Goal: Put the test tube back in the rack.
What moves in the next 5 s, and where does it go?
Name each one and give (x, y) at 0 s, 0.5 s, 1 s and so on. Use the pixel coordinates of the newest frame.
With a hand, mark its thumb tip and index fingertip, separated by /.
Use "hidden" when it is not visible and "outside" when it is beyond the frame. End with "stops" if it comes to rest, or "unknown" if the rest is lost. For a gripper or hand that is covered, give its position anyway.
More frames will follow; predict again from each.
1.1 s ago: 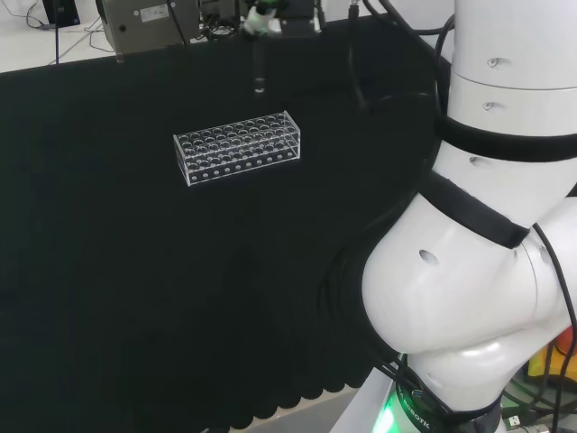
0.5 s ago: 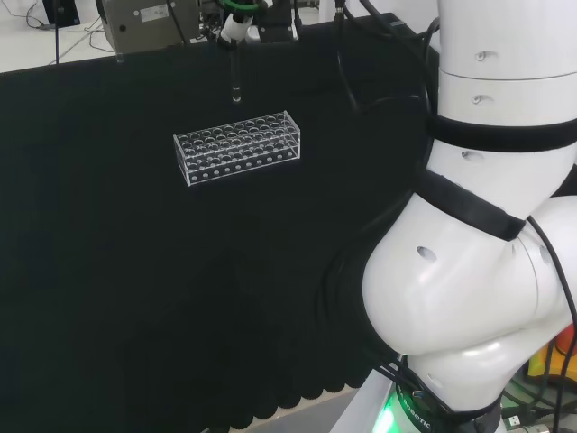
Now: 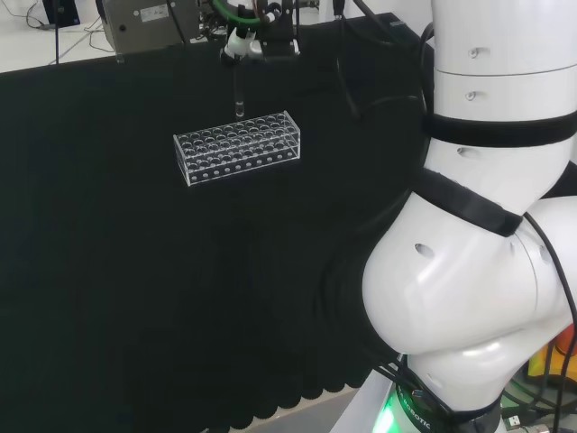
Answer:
clear test tube: (239, 87) (238, 96) (238, 103) (240, 107) (242, 106) (243, 102) (242, 102) (241, 108) (242, 114) (242, 121) (241, 128)
robot hand: (233, 61)/(242, 57) (232, 71)/(241, 66) (233, 78)/(242, 74) (235, 82)/(244, 78) (237, 81)/(246, 77) (238, 76)/(247, 71) (237, 76)/(246, 72) (236, 82)/(245, 78) (237, 89)/(246, 84) (237, 97)/(246, 92) (235, 104)/(244, 99)

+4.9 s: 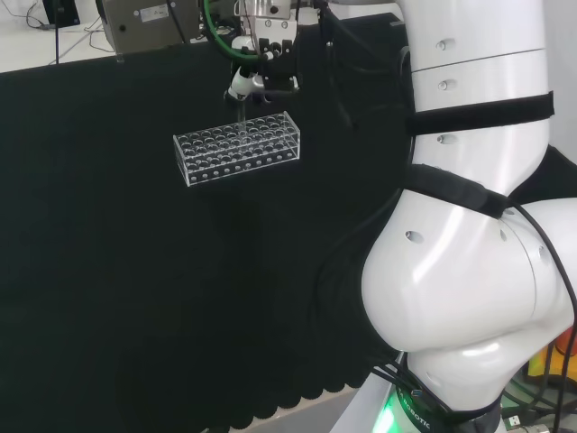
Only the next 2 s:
robot hand: (236, 102)/(245, 97) (232, 111)/(241, 106) (230, 114)/(241, 109) (229, 114)/(244, 108) (229, 114)/(246, 107)

